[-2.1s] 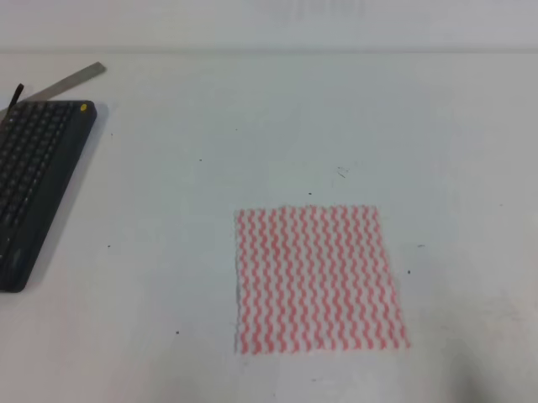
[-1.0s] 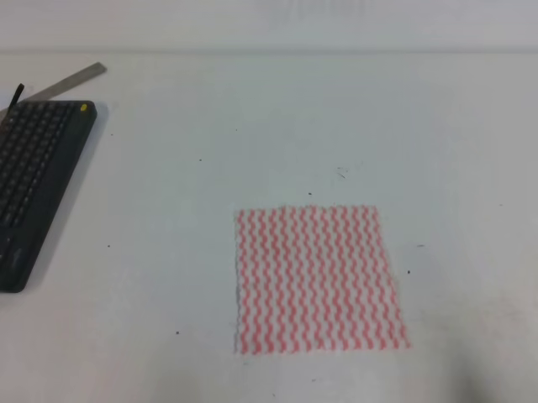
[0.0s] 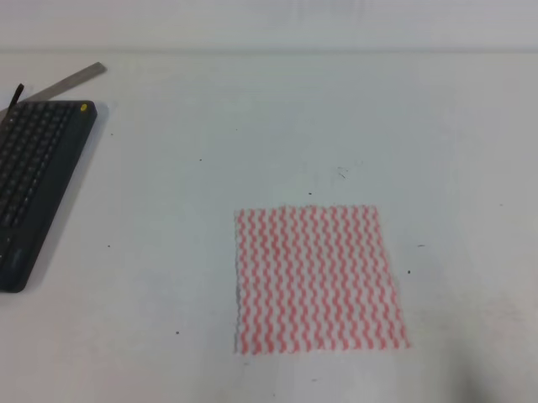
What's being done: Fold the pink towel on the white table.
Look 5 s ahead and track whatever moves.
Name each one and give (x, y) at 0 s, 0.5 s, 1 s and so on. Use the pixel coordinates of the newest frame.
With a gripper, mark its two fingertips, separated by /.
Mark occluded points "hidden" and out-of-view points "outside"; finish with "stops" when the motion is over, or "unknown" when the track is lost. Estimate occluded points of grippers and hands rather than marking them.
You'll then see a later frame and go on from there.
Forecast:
robot's left gripper: outside outside outside (11, 254)/(11, 254) (123, 212)/(124, 212) (205, 240)/(206, 241) (212, 257)/(213, 257) stops
robot's right gripper: outside outside outside outside outside (439, 299)/(439, 299) (395, 329)/(417, 333) (388, 333)/(432, 348) (390, 345)/(435, 362) (379, 338)/(422, 356) (384, 346)/(409, 356)

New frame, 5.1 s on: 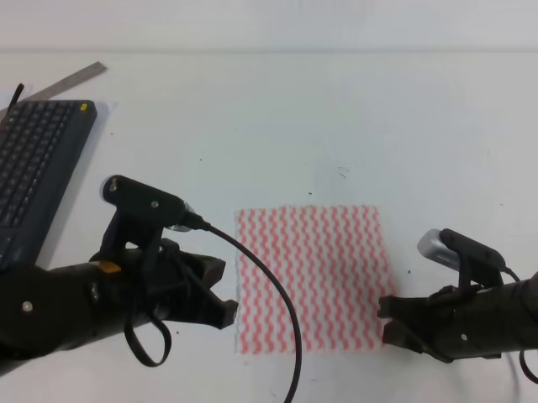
pink zigzag towel: (316, 280) (316, 280) (312, 276) (308, 272) (306, 265) (305, 263) (305, 262) (305, 262) (305, 261) (305, 258) (306, 255)
robot's left gripper: (213, 260)/(214, 260) (215, 262)/(215, 263) (215, 270)/(223, 278) (206, 257)/(240, 311) (215, 274)/(241, 335) (223, 290)/(238, 355) (230, 292)/(243, 356) (228, 290)/(243, 349) (231, 296)/(244, 348) (235, 314)/(238, 325) (233, 296)/(233, 297)
robot's right gripper: (387, 347)/(405, 355) (391, 344)/(393, 344) (374, 315)/(375, 316) (367, 291)/(368, 291) (365, 267)/(365, 267) (368, 260)/(368, 260) stops

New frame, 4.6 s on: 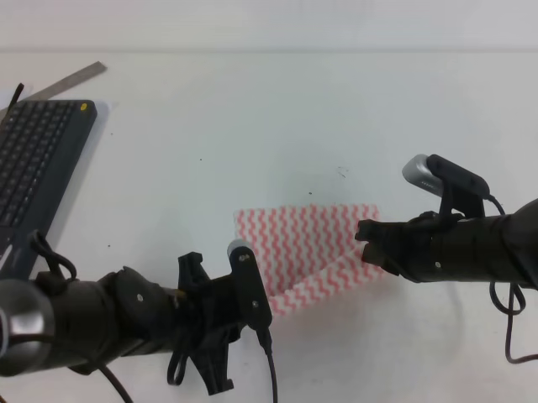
pink zigzag towel: (305, 258) (307, 254) (310, 250) (313, 246) (314, 245) (314, 243) stops
robot's left gripper: (235, 314)/(236, 320) (234, 288)/(234, 288) (240, 258)/(240, 258) (235, 245)/(235, 245) (244, 236)/(244, 236) (242, 231)/(242, 231) (242, 232)/(242, 232) (238, 229)/(238, 229) (236, 228)/(236, 228) (239, 228)/(239, 228) (238, 232)/(238, 232)
robot's right gripper: (369, 257)/(370, 257) (368, 258)/(369, 258) (370, 256)/(370, 256) (374, 249)/(375, 250) (374, 235)/(375, 236) (375, 231)/(375, 232) (368, 232)/(369, 232) (371, 230)/(371, 230) (372, 229)/(373, 229) stops

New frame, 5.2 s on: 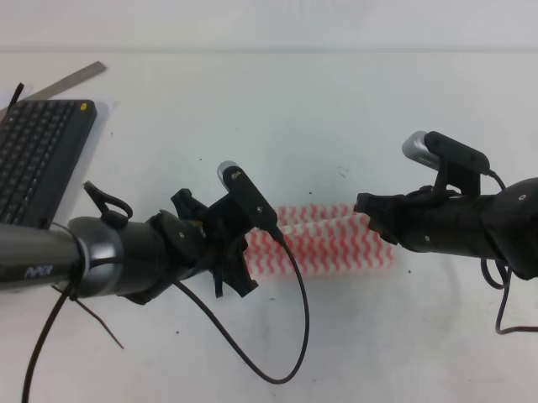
robot's left gripper: (238, 232)/(238, 232) (234, 222)/(240, 230) (218, 198)/(238, 218) (220, 191)/(243, 211) (242, 203)/(265, 224) (254, 179)/(276, 200) (259, 206)/(280, 226) (253, 214)/(273, 233) stops
robot's right gripper: (374, 226)/(375, 226) (374, 226)/(375, 226) (374, 226)/(375, 226) (375, 226)/(375, 226) (375, 225)/(376, 225) (375, 225)/(376, 226) (375, 225)/(376, 226) (375, 226)/(375, 226) (378, 222)/(379, 222) (372, 217)/(387, 224) (360, 201)/(383, 210)

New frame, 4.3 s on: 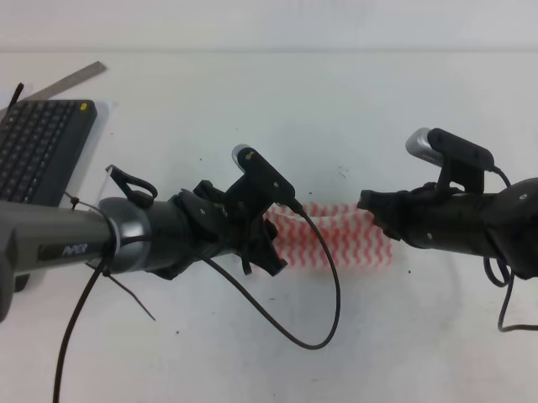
robot's left gripper: (252, 213)/(272, 233) (252, 213)/(272, 233) (252, 213)/(272, 233) (249, 208)/(270, 228) (257, 175)/(279, 195) (266, 166)/(290, 182) (245, 171)/(270, 180) (229, 199)/(257, 207) (222, 193)/(265, 198) (231, 202)/(273, 205) (229, 202)/(271, 205)
robot's right gripper: (376, 220)/(383, 223) (364, 206)/(387, 216) (357, 203)/(380, 208) (357, 215)/(379, 219) (361, 210)/(383, 215) (360, 204)/(381, 209) (357, 207)/(378, 212) stops

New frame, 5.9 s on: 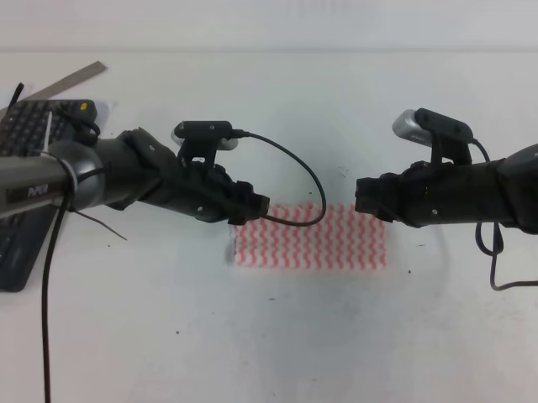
robot's left gripper: (236, 208)/(264, 212) (240, 205)/(256, 208) (239, 204)/(254, 208) (242, 203)/(250, 206) (245, 201)/(246, 201) (245, 190)/(245, 190) (240, 193)/(244, 195) (227, 185)/(254, 196) (225, 170)/(254, 180) (255, 210)/(257, 211) (251, 242)/(252, 242)
robot's right gripper: (355, 208)/(374, 213) (355, 208)/(374, 213) (355, 208)/(374, 213) (357, 208)/(373, 212) (359, 209)/(371, 212) (359, 209)/(371, 212) (358, 210)/(371, 213) (352, 208)/(378, 214) (358, 208)/(385, 214) (367, 213)/(373, 215) (372, 216)/(372, 216)

